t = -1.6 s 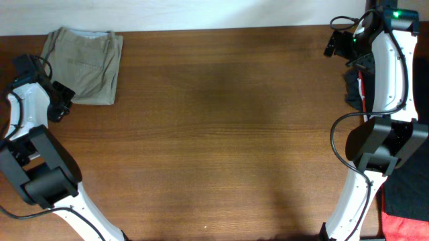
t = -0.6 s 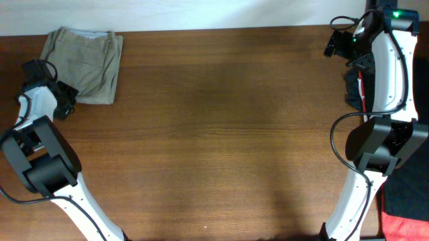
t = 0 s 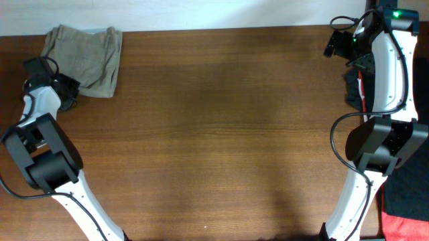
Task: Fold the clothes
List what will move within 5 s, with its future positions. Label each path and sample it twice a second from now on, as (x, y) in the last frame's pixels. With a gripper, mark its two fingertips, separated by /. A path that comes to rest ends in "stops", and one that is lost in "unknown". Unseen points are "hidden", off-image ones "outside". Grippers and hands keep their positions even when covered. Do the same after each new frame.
robot's left gripper: (75, 93)/(75, 92) (72, 96)/(83, 78) (52, 123)/(65, 104) (40, 104)/(40, 104) (65, 80)/(65, 80) (73, 91)/(73, 91) (76, 83)/(76, 83) (94, 92)/(94, 92) (87, 80)/(87, 80) (109, 89)/(109, 89) (119, 86)/(119, 86)

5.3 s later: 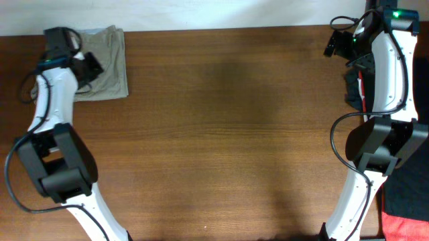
robot's left gripper: (94, 73)/(94, 73) (57, 88)/(57, 88) (62, 91)/(62, 91) (56, 87)/(57, 86) (47, 92)/(59, 82) (30, 58)/(57, 36) (98, 86)/(132, 77) (144, 119)/(182, 124) (140, 124)/(178, 135) (127, 133)/(164, 146) (113, 143)/(151, 150)

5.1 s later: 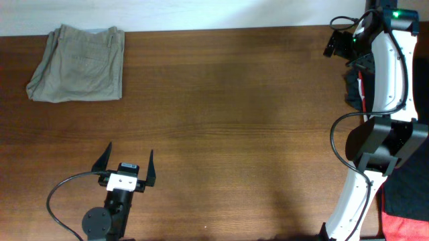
robot's left gripper: (112, 144)/(150, 150) (111, 151)/(148, 155) (107, 152)/(144, 153) stops
robot's right gripper: (327, 55)/(357, 67) (327, 55)/(357, 67) (327, 55)/(357, 67) (327, 55)/(357, 67) (332, 23)/(370, 35) (354, 78)/(403, 87) (324, 136)/(363, 141) (305, 147)/(338, 149) (295, 147)/(328, 143) (295, 148)/(329, 142) (299, 147)/(334, 143)

